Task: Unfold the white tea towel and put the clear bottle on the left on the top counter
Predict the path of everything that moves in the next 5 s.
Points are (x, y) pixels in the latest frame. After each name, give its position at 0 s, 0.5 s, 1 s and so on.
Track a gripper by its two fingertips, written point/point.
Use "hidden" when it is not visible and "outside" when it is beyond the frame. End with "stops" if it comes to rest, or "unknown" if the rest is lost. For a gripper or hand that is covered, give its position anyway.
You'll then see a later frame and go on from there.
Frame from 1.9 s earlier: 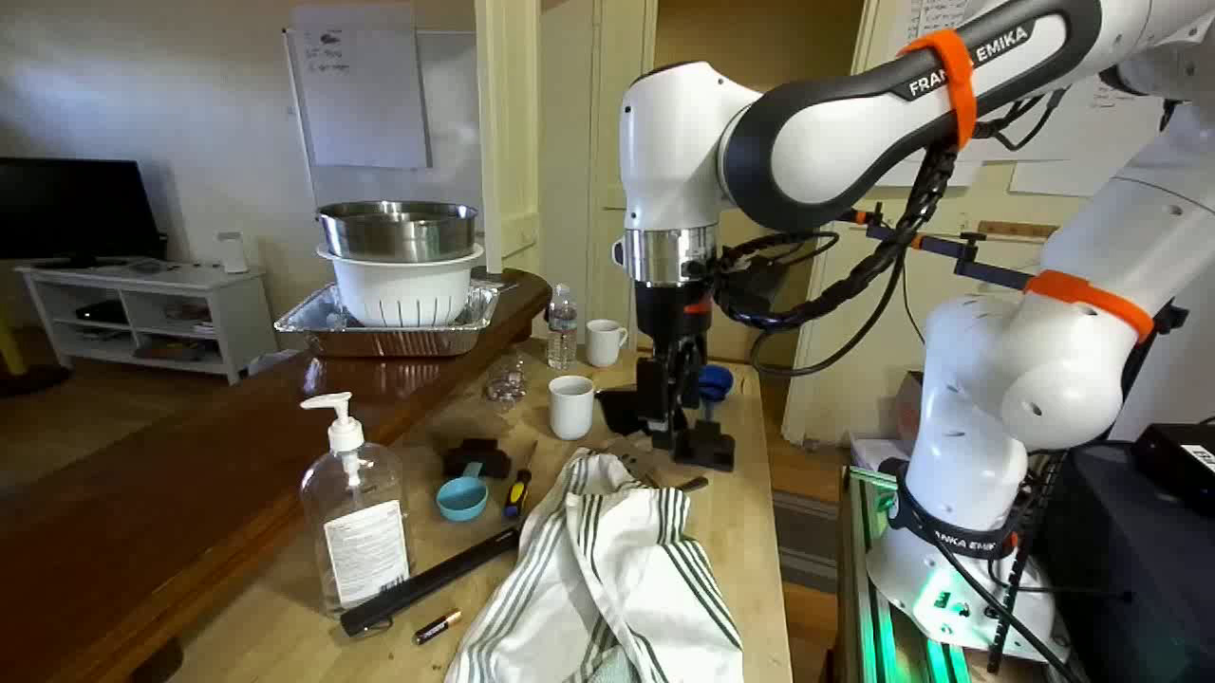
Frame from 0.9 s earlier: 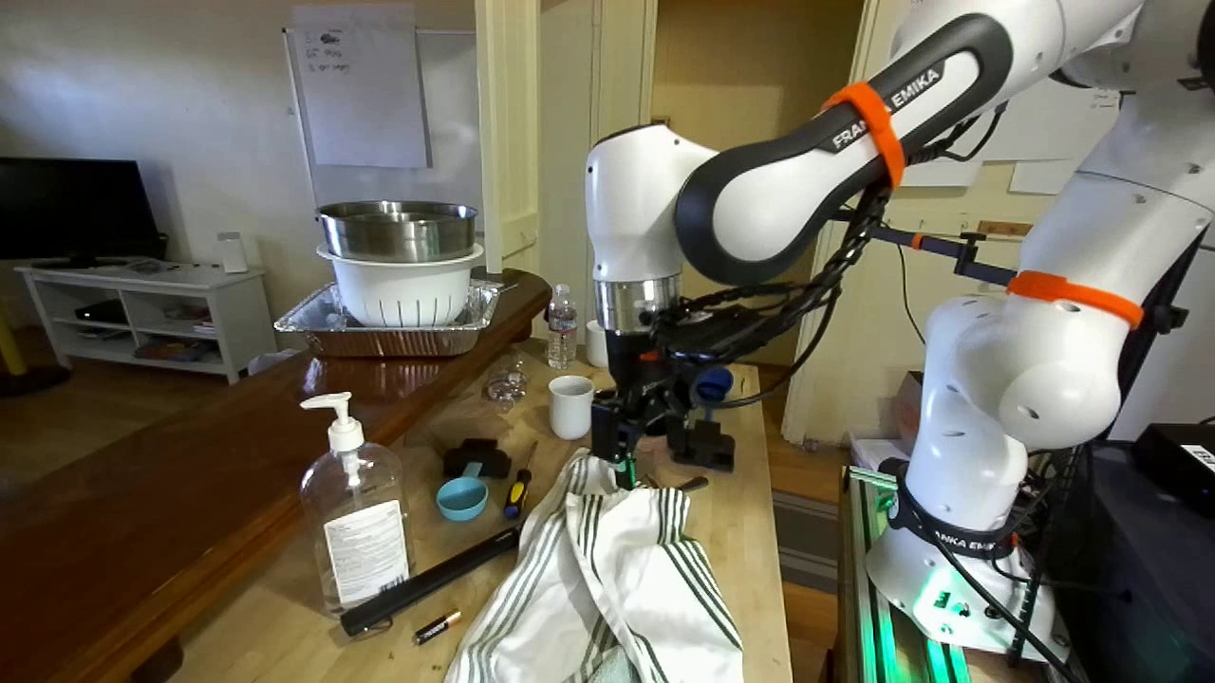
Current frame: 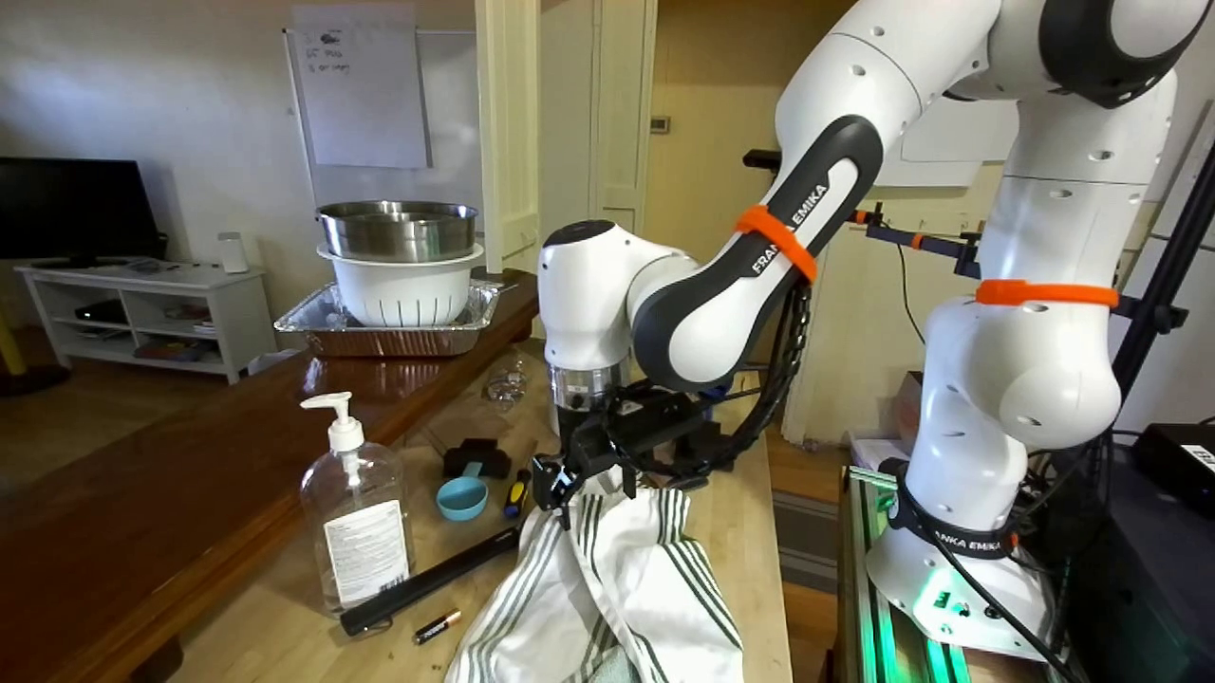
white tea towel with green stripes: (602, 590) (602, 590) (602, 590) (602, 590) (605, 589) (610, 588) (614, 586) (627, 585) (638, 584) stops
gripper: (626, 495)/(567, 524) (621, 496)/(562, 521) (614, 520)/(559, 543) (596, 546)/(562, 562) (582, 555)/(579, 556) (644, 530)/(641, 531) (733, 484)/(731, 484) (813, 454)/(781, 467) (733, 445)/(669, 459) (685, 497)/(633, 522) (642, 532)/(597, 573)

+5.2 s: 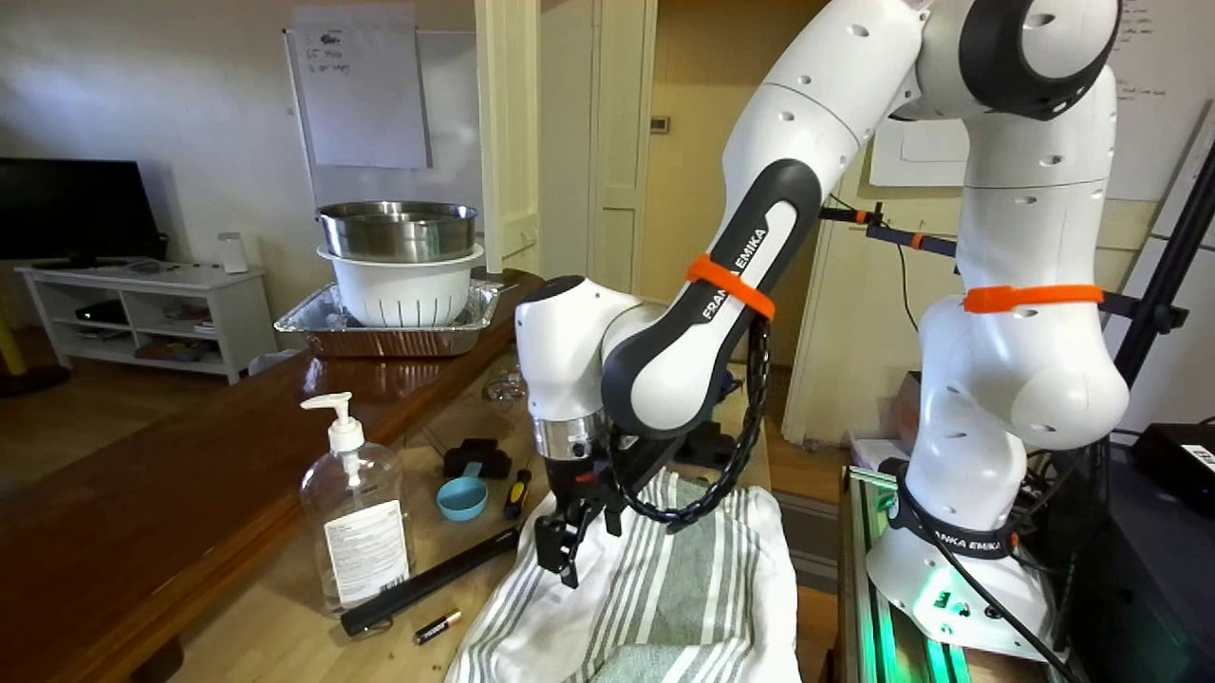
white tea towel with green stripes: (638, 584) (637, 584) (636, 584) (628, 584) (615, 584) (603, 583) stops
long black bar: (431, 581) (431, 581) (431, 581) (423, 579) (411, 576) (399, 572) stops
black and copper battery: (437, 626) (437, 626) (437, 626) (431, 618) (422, 603) (417, 594) stops
gripper: (613, 535)/(573, 582) (606, 535)/(567, 582) (569, 554)/(531, 601) (538, 558)/(506, 610) (507, 548)/(474, 599) (485, 547)/(450, 597) (486, 548)/(453, 599) (523, 533)/(486, 584) (520, 504)/(479, 552) (486, 453)/(458, 510) (446, 418)/(421, 475)

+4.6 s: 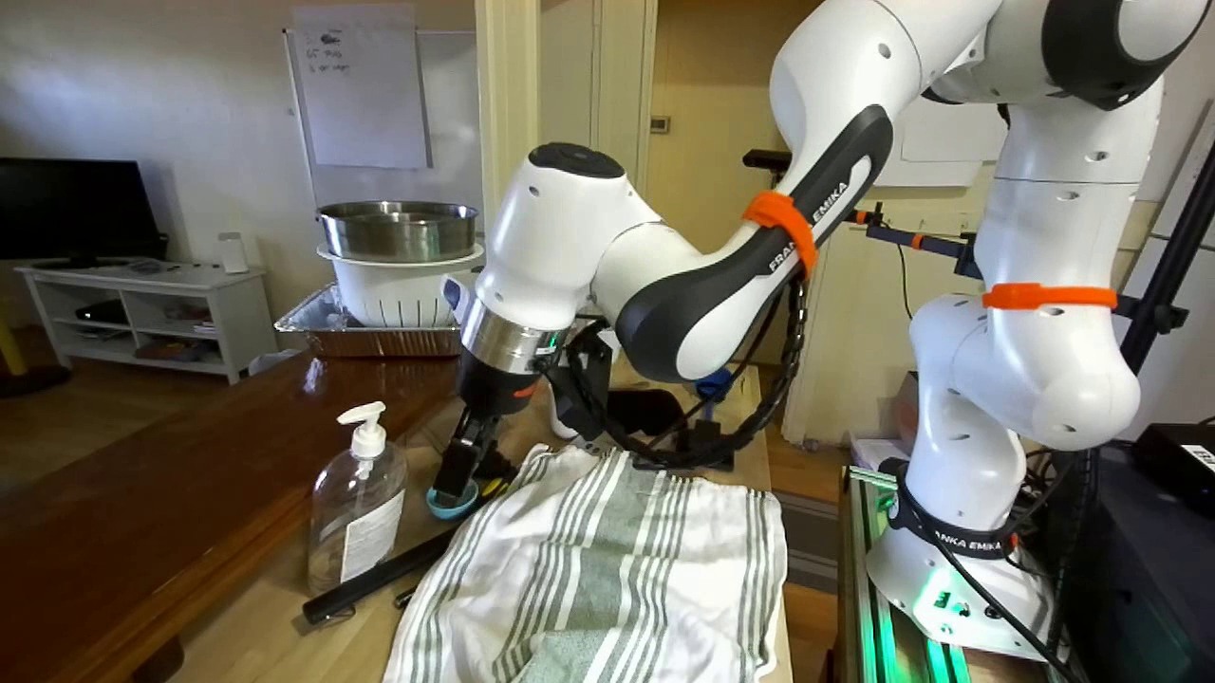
gripper: (474, 444)/(448, 501) (447, 418)/(422, 475) (412, 418)/(399, 478) (396, 399)/(396, 458) (378, 409)/(387, 471) (369, 418)/(377, 463) (367, 424)/(375, 468) (364, 435)/(368, 458) (362, 425)/(371, 467) (355, 424)/(364, 465) (344, 421)/(352, 464)

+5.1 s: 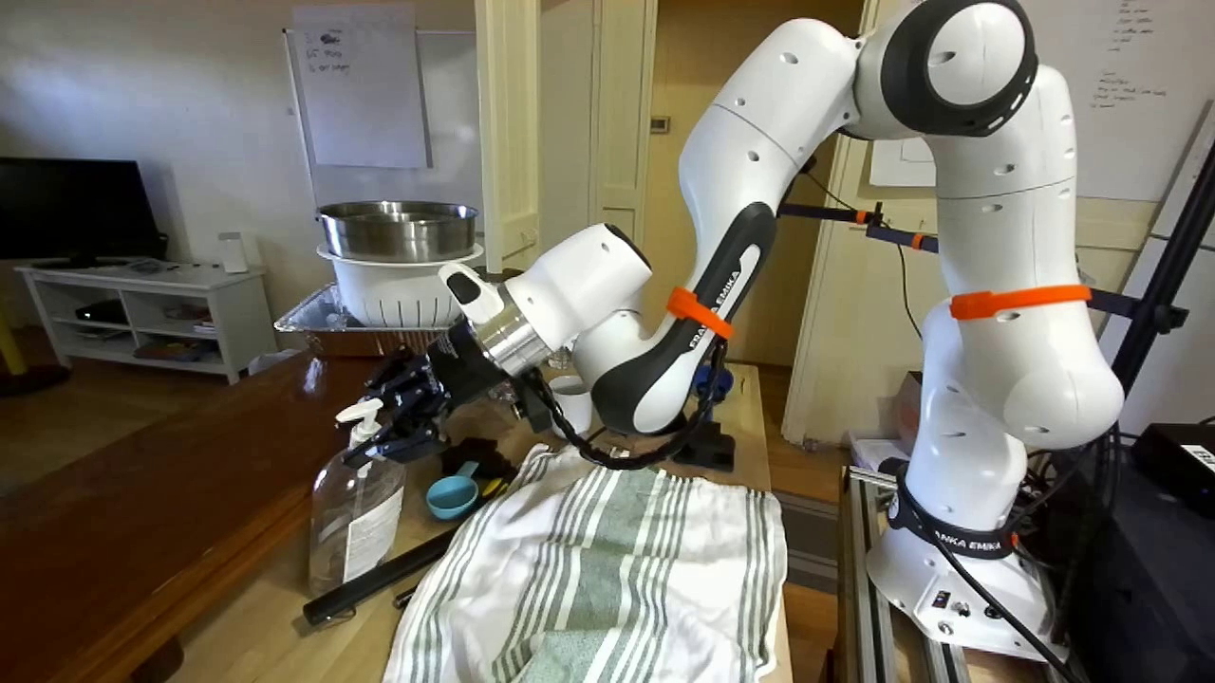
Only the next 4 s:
clear pump bottle: (355, 510) (355, 504) (357, 472) (313, 444) (269, 415) (225, 391) (182, 393) (159, 402) (160, 406)
gripper: (341, 431)/(348, 465) (333, 430)/(336, 454) (325, 392)/(325, 417) (261, 365)/(248, 386) (208, 227)/(188, 233) (170, 276)/(154, 287) (121, 283)/(104, 294) (98, 297)/(83, 311) (119, 265)/(93, 291)

